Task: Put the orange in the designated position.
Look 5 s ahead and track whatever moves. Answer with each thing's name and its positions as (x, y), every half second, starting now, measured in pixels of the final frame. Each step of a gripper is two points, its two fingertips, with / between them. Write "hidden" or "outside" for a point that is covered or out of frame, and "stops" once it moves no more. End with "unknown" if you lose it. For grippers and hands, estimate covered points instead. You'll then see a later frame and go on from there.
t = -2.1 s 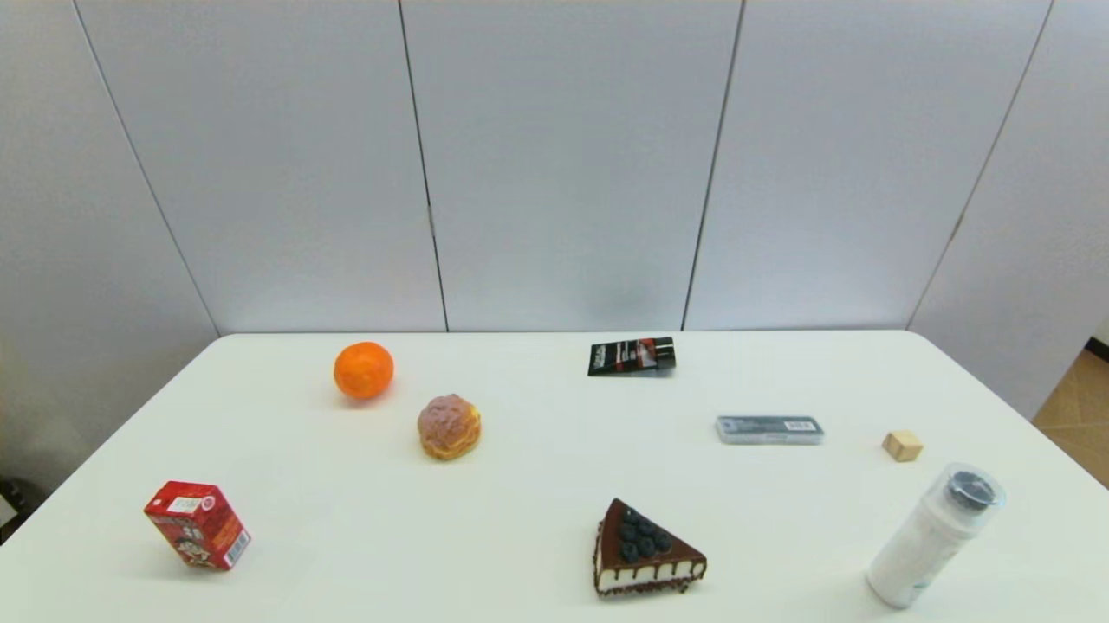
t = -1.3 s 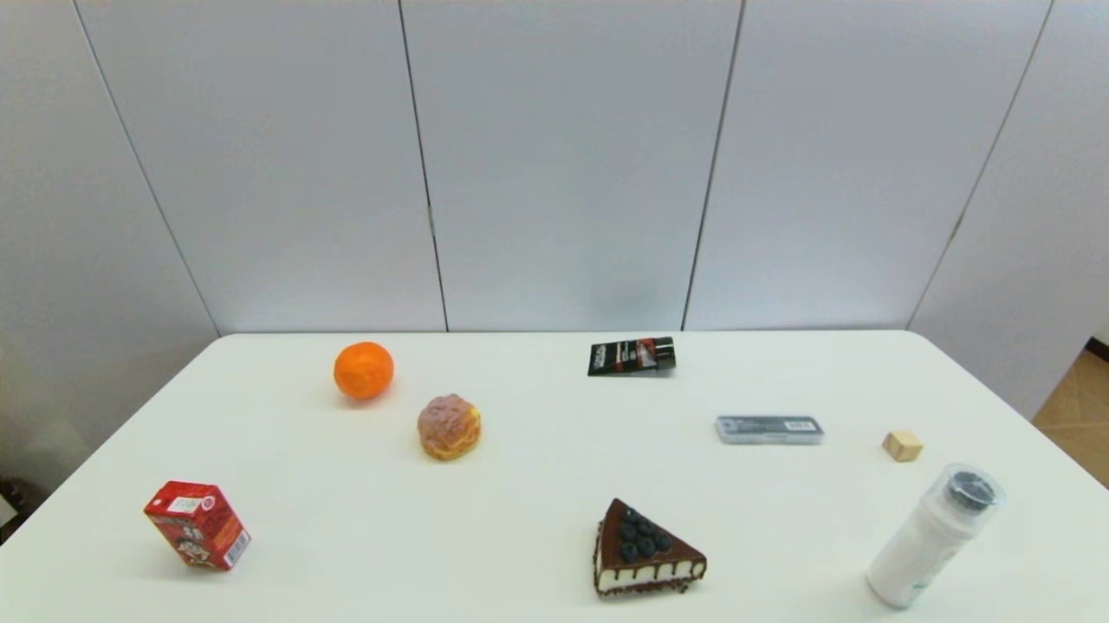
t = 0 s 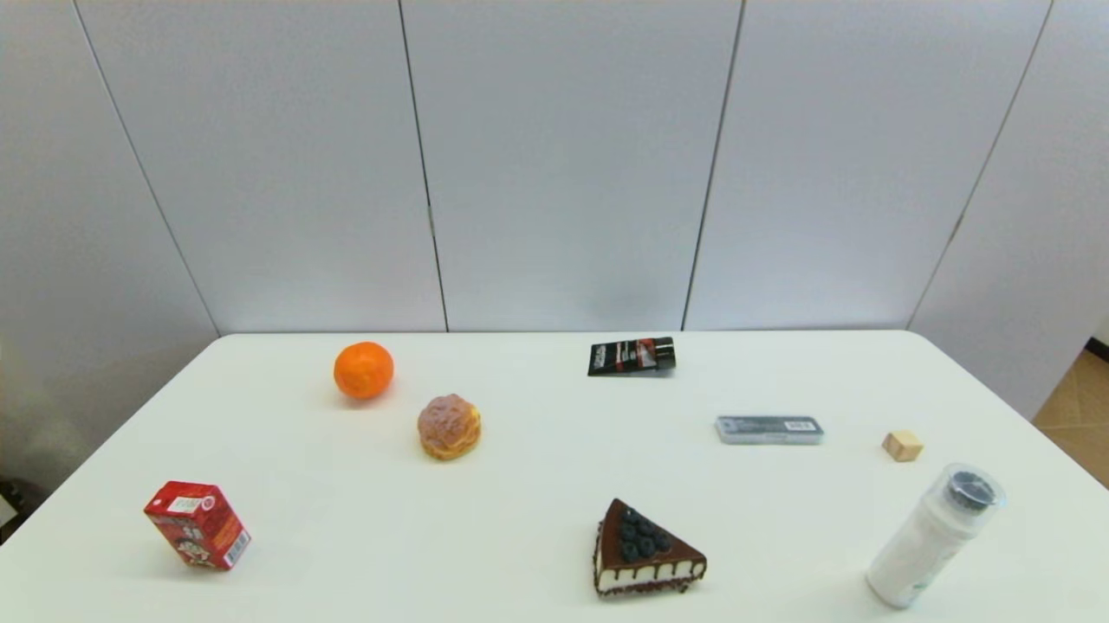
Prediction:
robot's left gripper: outside outside/(95, 244) (167, 211)/(271, 220) (280, 263)/(357, 275) (329, 317)/(394, 330) (336, 332)/(399, 345) (330, 354)/(393, 365) (337, 355)/(398, 365) (341, 364)/(401, 374) (336, 364)/(396, 373) (334, 353)/(393, 362)

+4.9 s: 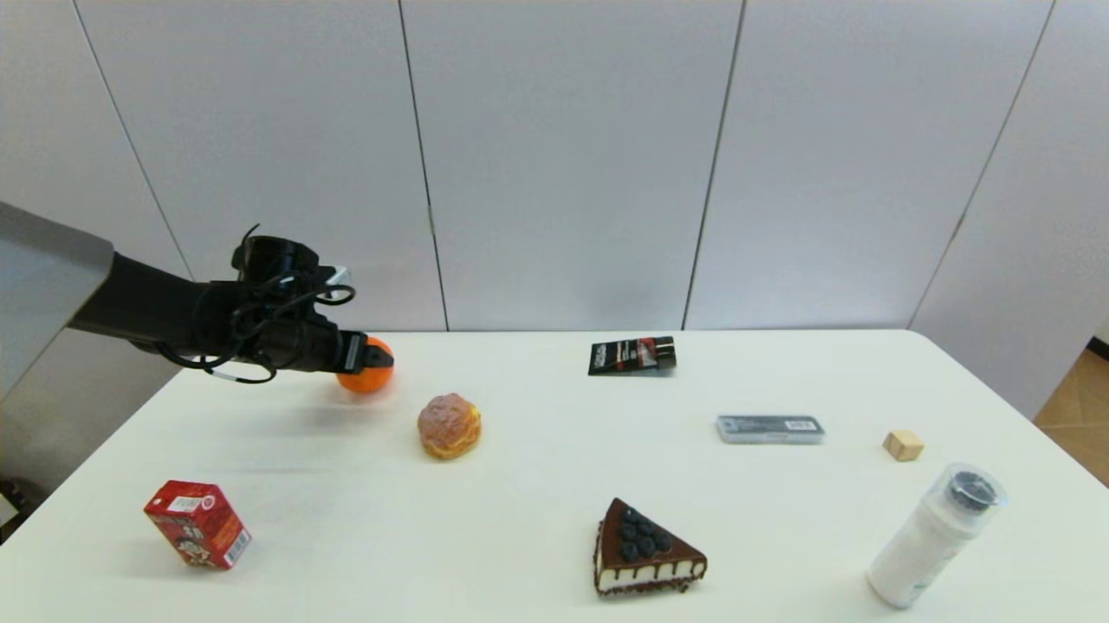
orange: (364, 365) (359, 365) (361, 359) (377, 315) (397, 292) (393, 312) (390, 354) (386, 406) (373, 456) (383, 502) (398, 518)
robot's left gripper: (334, 353)/(393, 362) (342, 356)/(387, 364) (348, 353)/(388, 359) (362, 306)/(402, 313) (379, 281)/(420, 293) (377, 303)/(421, 319) (373, 339)/(419, 363) (371, 382)/(418, 418) (357, 433)/(404, 474) (375, 479)/(418, 528) (389, 494)/(430, 540)

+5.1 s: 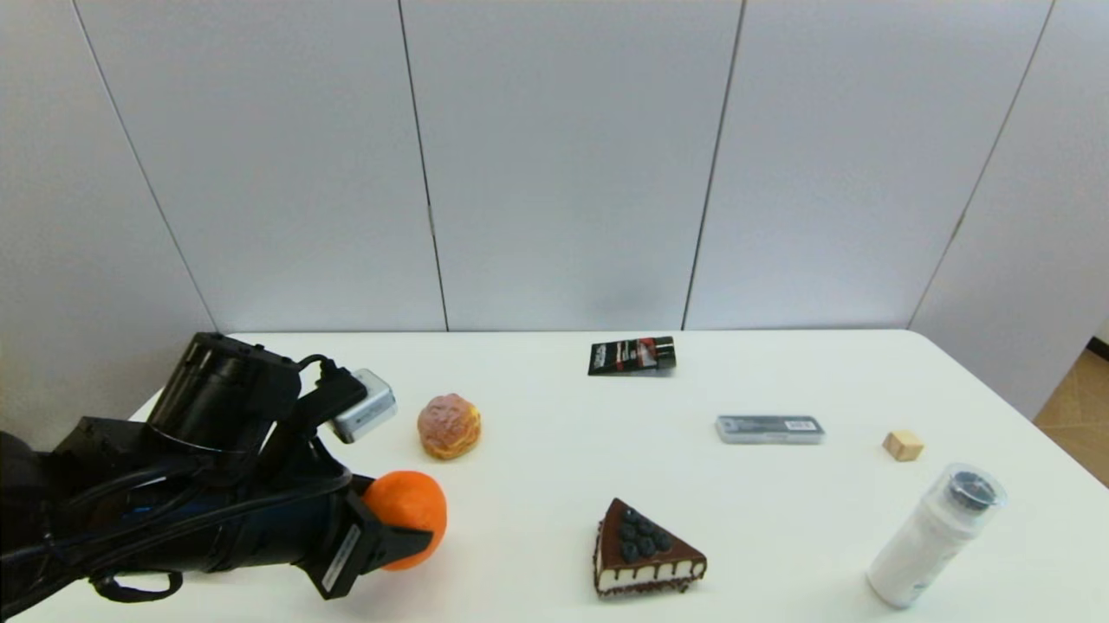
orange: (400, 519) (423, 488) (426, 495) (425, 498) (425, 500) (424, 501) (422, 505) (419, 514) stops
robot's left gripper: (391, 494)/(432, 539) (413, 468)/(455, 502) (414, 476)/(456, 509) (414, 480)/(456, 513) (413, 485)/(454, 518) (413, 484)/(454, 518) (408, 486)/(457, 527) (405, 474)/(462, 521) (394, 412)/(458, 455) (327, 341)/(401, 377) (197, 294)/(289, 322)

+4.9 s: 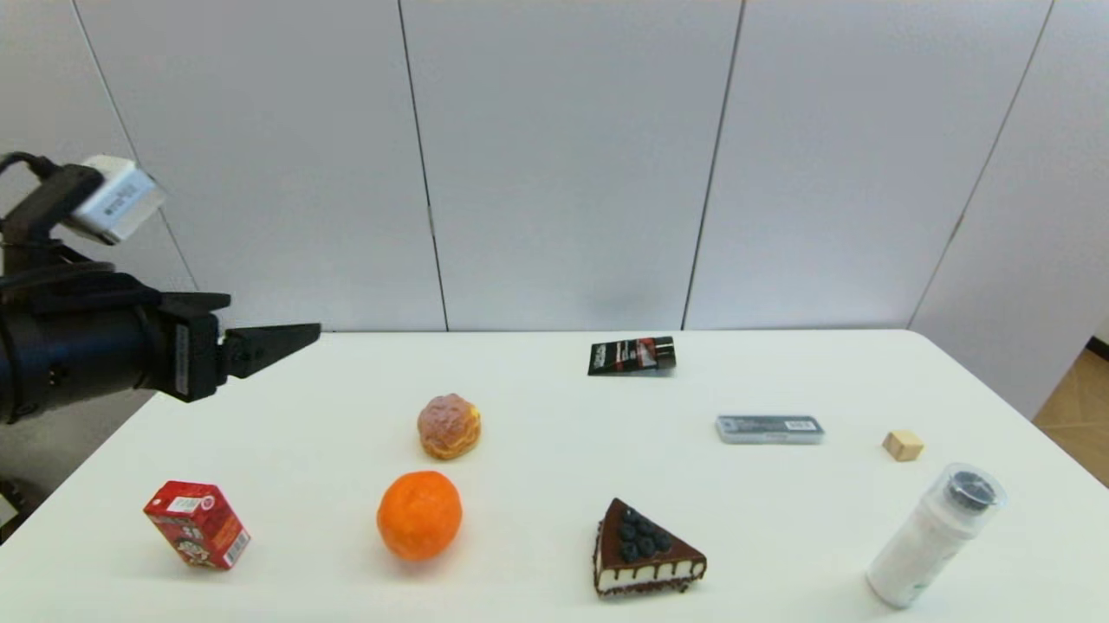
robot's left gripper: (237, 301)/(323, 331) (92, 307)/(202, 332) outside/(91, 407) outside/(11, 551) outside outside outside outside stops

